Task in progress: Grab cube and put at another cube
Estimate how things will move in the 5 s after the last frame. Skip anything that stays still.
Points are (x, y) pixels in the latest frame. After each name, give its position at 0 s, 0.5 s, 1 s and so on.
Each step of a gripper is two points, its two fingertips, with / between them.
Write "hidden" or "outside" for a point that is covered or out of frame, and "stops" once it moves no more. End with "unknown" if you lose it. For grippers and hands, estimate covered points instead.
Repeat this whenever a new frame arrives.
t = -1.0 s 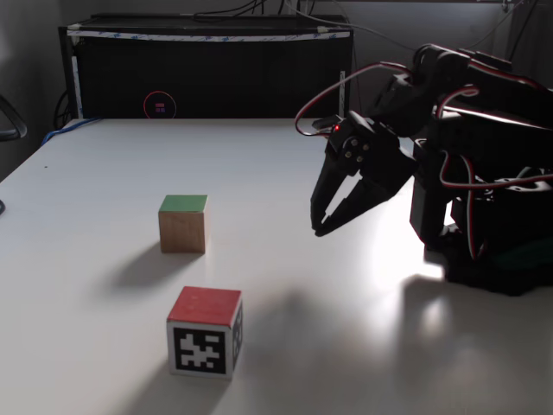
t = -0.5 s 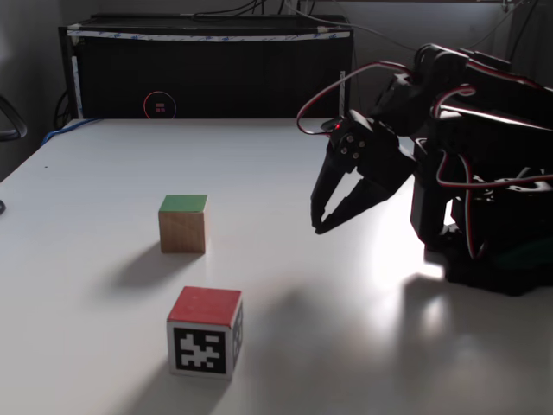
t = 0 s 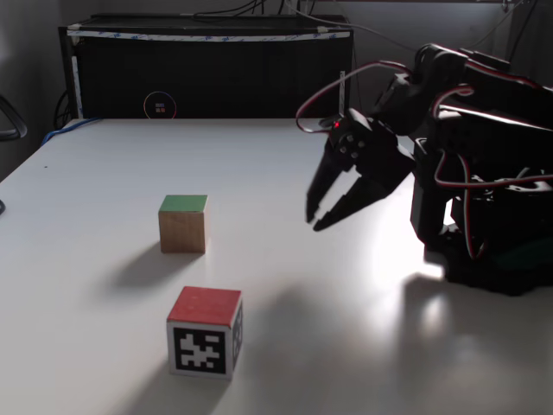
wooden cube with green top: (184, 224) (184, 224) (184, 224) (184, 224) (184, 224) (184, 224) (183, 223) (182, 213) (203, 193) (237, 192) (240, 216)
gripper: (315, 229)/(312, 227) (282, 180)/(246, 160) (241, 170)/(186, 153) (219, 185)/(151, 176) (219, 203)/(152, 199) (214, 228)/(149, 227) (206, 235)/(164, 233) (202, 229)/(163, 226) (220, 204)/(174, 197) (264, 200)/(210, 191) (270, 239)/(209, 241)

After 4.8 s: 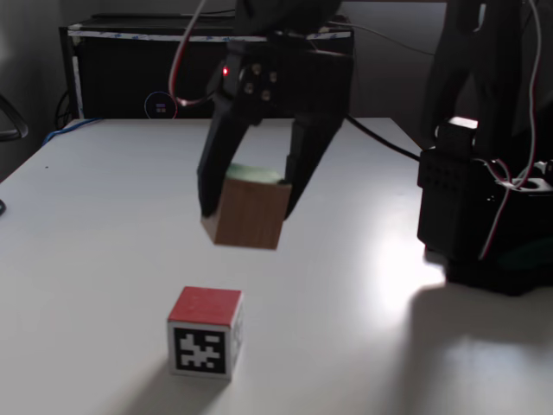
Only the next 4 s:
wooden cube with green top: (245, 207) (233, 229) (220, 252) (213, 270) (210, 275) stops
gripper: (274, 223)/(216, 221) (261, 251)/(200, 255) (243, 269)/(182, 275) (241, 280)/(181, 288) (242, 288)/(157, 301) (281, 243)/(181, 252) (308, 105)/(238, 55) (306, 218)/(300, 213) (317, 231)/(317, 231)

